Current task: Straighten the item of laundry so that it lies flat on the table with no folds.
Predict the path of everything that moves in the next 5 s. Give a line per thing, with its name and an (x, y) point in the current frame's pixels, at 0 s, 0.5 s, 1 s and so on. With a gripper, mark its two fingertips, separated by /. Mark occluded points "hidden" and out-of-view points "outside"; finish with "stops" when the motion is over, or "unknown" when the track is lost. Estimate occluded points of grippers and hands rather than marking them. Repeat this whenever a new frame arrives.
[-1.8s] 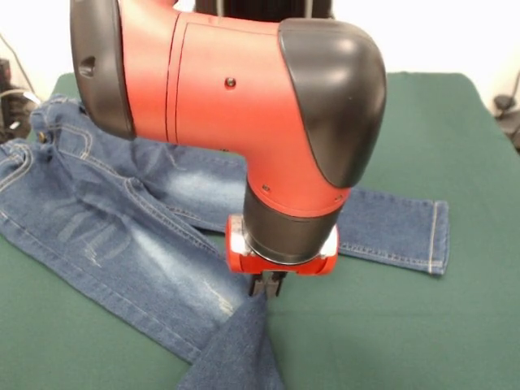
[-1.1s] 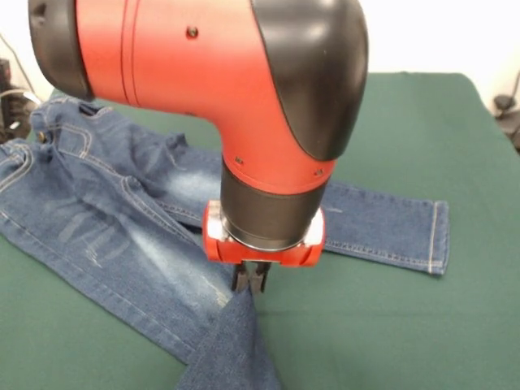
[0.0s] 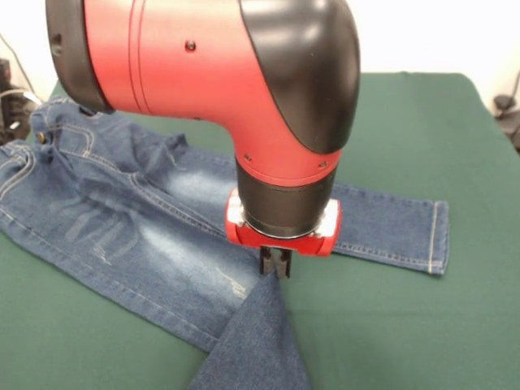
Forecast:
gripper: (274, 275)/(274, 275) (275, 281)/(275, 281) (281, 282)/(281, 282) (294, 282)/(275, 277) (316, 286)/(281, 275) (314, 286)/(278, 275) (297, 301)/(261, 289) (278, 328)/(243, 315) (268, 349)/(233, 335) (259, 363)/(224, 348) (248, 369)/(213, 353)

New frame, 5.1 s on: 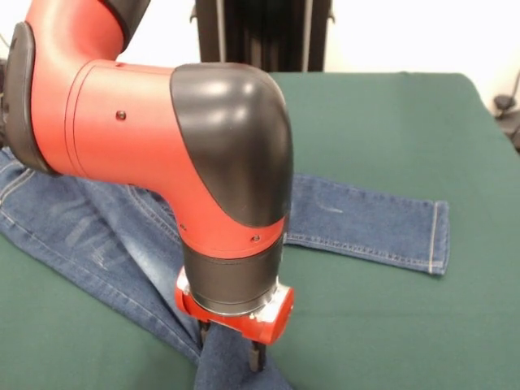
gripper: (249, 369)/(213, 353) (264, 348)/(228, 333) (313, 300)/(274, 286) (339, 275)/(298, 261) (340, 274)/(300, 260) (352, 275)/(311, 261) (356, 268)/(315, 255) (357, 246)/(314, 232) (338, 248)/(295, 233) (300, 270)/(258, 252) (249, 305)/(210, 286)

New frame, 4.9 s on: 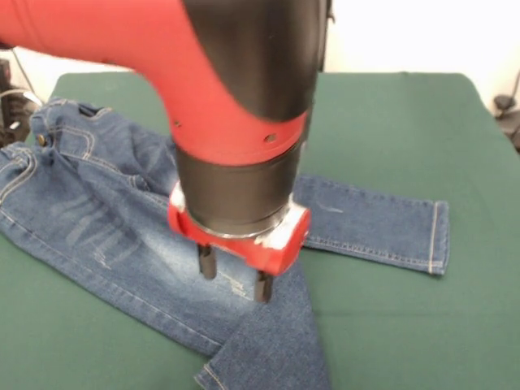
gripper: (256, 297)/(217, 278) (242, 330)/(207, 312) (280, 336)/(245, 319) (306, 331)/(269, 315) (328, 318)/(286, 303) (298, 318)/(257, 301) (275, 320)/(234, 302) (272, 323)/(232, 305) (268, 334)/(228, 315) (273, 346)/(235, 328) (300, 354)/(265, 337)

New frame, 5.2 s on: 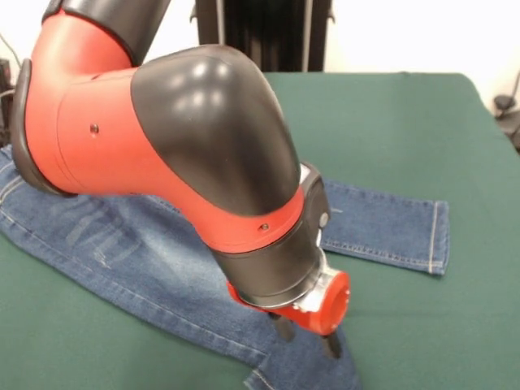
gripper: (314, 355)/(279, 339) (353, 355)/(317, 340) (367, 351)/(329, 337) (336, 334)/(295, 319) (306, 330)/(265, 313) (275, 337)/(236, 319) (258, 341)/(223, 323) (304, 331)/(269, 315) (334, 330)/(297, 314) (325, 330)/(289, 314) (302, 342)/(266, 326)

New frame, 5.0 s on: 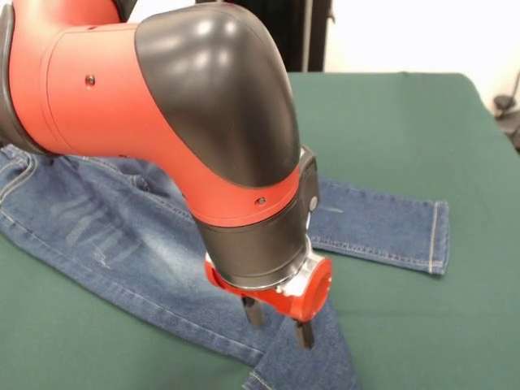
gripper: (298, 347)/(262, 330) (304, 357)/(268, 340) (344, 355)/(308, 338) (348, 354)/(311, 338) (328, 338)/(291, 322) (316, 335)/(277, 319) (292, 367)/(252, 350) (283, 368)/(244, 352) (259, 360)/(228, 346) (228, 353)/(228, 353) (237, 355)/(237, 355)

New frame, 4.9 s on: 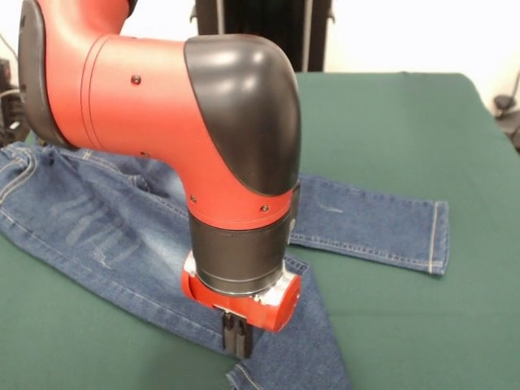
gripper: (235, 355)/(235, 355) (264, 366)/(229, 350) (264, 366)/(228, 350) (270, 367)/(235, 351) (285, 370)/(248, 355) (282, 373)/(245, 357) (273, 369)/(251, 360) (261, 365)/(261, 365) (264, 365)/(264, 365) (276, 365)/(276, 365) (298, 357)/(298, 357)

